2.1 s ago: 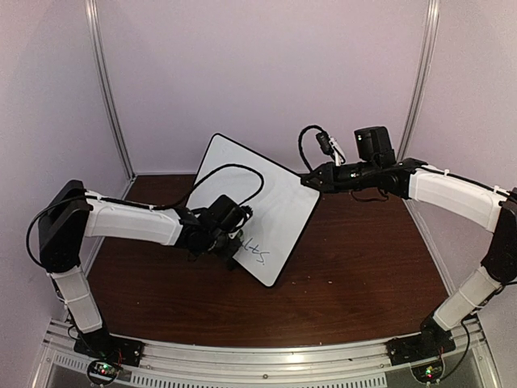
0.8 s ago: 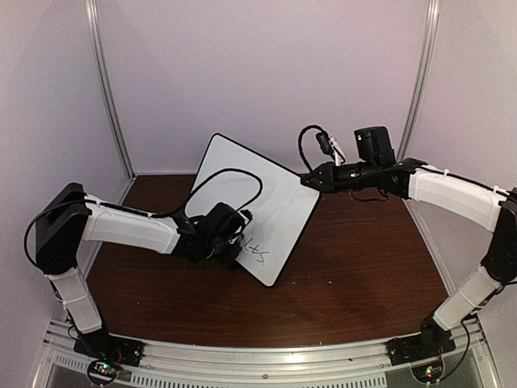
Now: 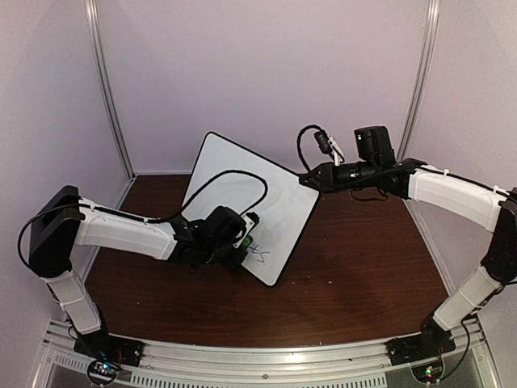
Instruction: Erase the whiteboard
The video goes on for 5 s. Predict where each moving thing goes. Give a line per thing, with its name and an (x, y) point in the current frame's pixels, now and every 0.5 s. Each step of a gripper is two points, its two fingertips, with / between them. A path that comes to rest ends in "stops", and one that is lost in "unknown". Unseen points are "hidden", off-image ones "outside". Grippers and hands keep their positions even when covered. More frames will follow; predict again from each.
green eraser: (243, 245) (230, 223) (241, 235) (234, 234) (231, 235) (238, 241) (244, 247) (243, 246) (240, 245) (242, 246) (247, 247)
robot's left gripper: (235, 243)/(242, 249) (224, 224)/(231, 228) (239, 240)/(245, 245) (215, 227)/(222, 232) (231, 243)/(238, 248) (216, 233)/(223, 238) (235, 245)/(241, 251) (236, 246)/(242, 251) (228, 240)/(234, 246) (244, 249)/(250, 255) (224, 229)/(231, 234)

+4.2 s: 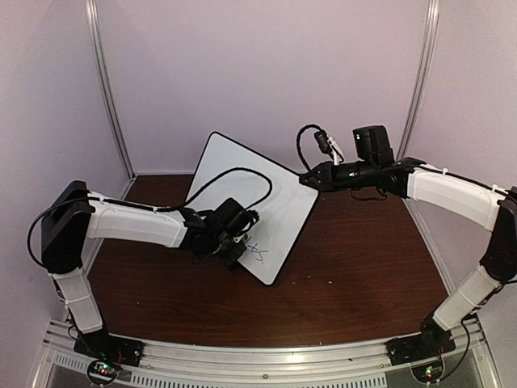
green eraser: (239, 245) (244, 246) (249, 248) (254, 249) (249, 249) (244, 249) (235, 244) (243, 249) (240, 242) (240, 239) (253, 252)
robot's left gripper: (232, 242)/(238, 247) (242, 247)/(248, 253) (222, 225)/(228, 230) (246, 245)/(252, 251) (217, 225)/(224, 230) (231, 238)/(237, 244) (228, 238)/(234, 244) (230, 239)/(236, 245) (237, 243)/(243, 249) (228, 229)/(234, 235) (246, 246)/(251, 252)

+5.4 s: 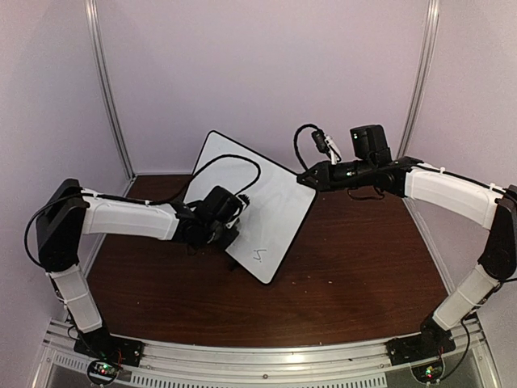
green eraser: (231, 230) (253, 255) (250, 251) (247, 234) (261, 226) (264, 246) (259, 247) (260, 251) (264, 259) (254, 256) (220, 230)
robot's left gripper: (223, 225)/(229, 230) (254, 248)/(259, 255) (245, 245)/(251, 251) (235, 234)/(242, 239) (258, 228)/(265, 233) (258, 247)/(265, 253) (250, 242)/(257, 248) (252, 238)/(258, 244) (258, 257)/(264, 263) (245, 246)/(252, 252) (222, 217)/(231, 220)

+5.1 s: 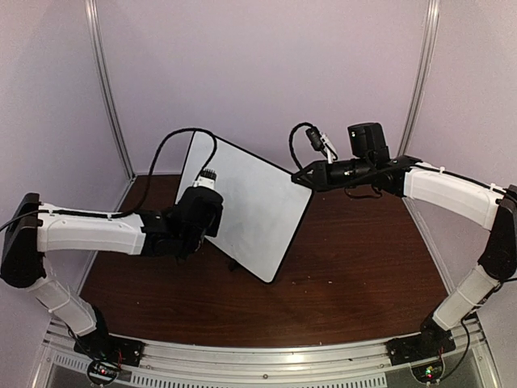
whiteboard: (238, 201) (238, 202) (238, 202) (238, 202) (238, 202) (238, 202) (238, 202) (242, 203) (247, 207) stops
green eraser: (209, 221) (186, 214) (171, 225) (159, 239) (151, 248) (150, 248) (149, 249) hidden hidden hidden (149, 249)
robot's left gripper: (200, 204)/(209, 206) (160, 212)/(168, 212) (149, 229)/(157, 229) (147, 236)/(163, 236) (149, 242)/(171, 241) (150, 239)/(178, 235) (157, 222)/(183, 221) (181, 229)/(202, 234) (188, 227)/(205, 233) (189, 227)/(205, 233) (193, 224)/(205, 232)
robot's right gripper: (292, 180)/(293, 180) (291, 179)/(292, 179) (291, 179)/(292, 179) (291, 179)/(292, 179) (291, 179)/(292, 179) (291, 179)/(292, 179) (291, 179)/(292, 179) (290, 184)/(293, 184) (293, 185)/(298, 185) (296, 185)/(303, 185) (311, 169)/(320, 169)

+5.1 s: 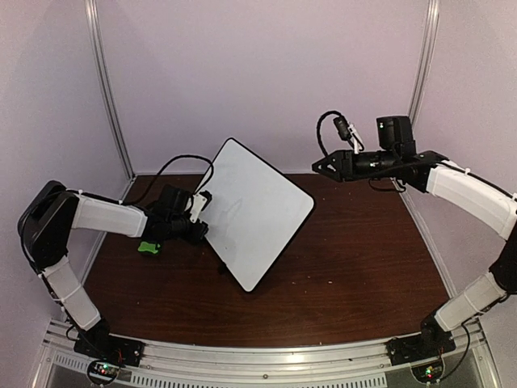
whiteboard: (248, 209) (248, 209) (248, 209) (252, 207) (265, 202) (292, 188) (309, 175) (317, 174) stops
robot's left gripper: (195, 223)/(207, 231) (193, 235)/(204, 243) (197, 238)/(201, 242) (199, 239)/(202, 242) (215, 242)/(219, 243) (251, 231)/(254, 232) (279, 221)/(282, 222) (292, 223)/(300, 224) (270, 227)/(291, 229) (229, 218)/(260, 220) (202, 223)/(233, 222)
robot's right gripper: (314, 167)/(322, 167) (317, 163)/(328, 162) (321, 160)/(332, 160) (322, 158)/(333, 158) (322, 156)/(335, 157) (338, 145)/(356, 148) (345, 168)/(366, 171) (338, 206)/(357, 209) (333, 219)/(350, 221) (331, 225)/(346, 227) (333, 225)/(341, 226)

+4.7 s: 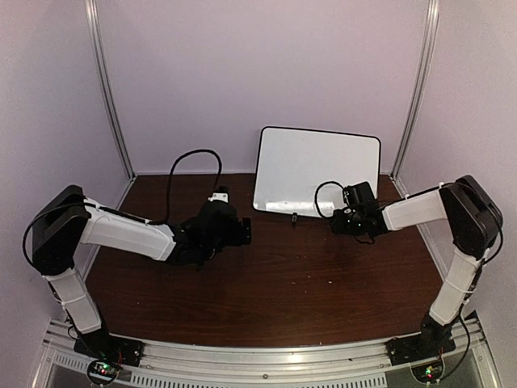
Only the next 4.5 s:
whiteboard: (317, 173) (314, 170) (312, 167) (315, 164) (321, 160) (324, 159) stops
robot's left gripper: (218, 220)/(249, 222) (194, 223)/(226, 221) (180, 226)/(211, 222) (175, 228)/(206, 224) (175, 228)/(206, 224) (175, 228)/(206, 224) (174, 228)/(206, 224) (165, 213)/(198, 211) (138, 184)/(171, 183) (138, 185)/(170, 192)
robot's right gripper: (332, 222)/(344, 224) (336, 225)/(340, 226) (336, 219)/(339, 220) (340, 206)/(342, 206) (346, 204)/(348, 205) (353, 204)/(356, 204) (352, 206)/(364, 209) (352, 205)/(377, 212) (357, 163)/(383, 167) (387, 159)/(413, 161)

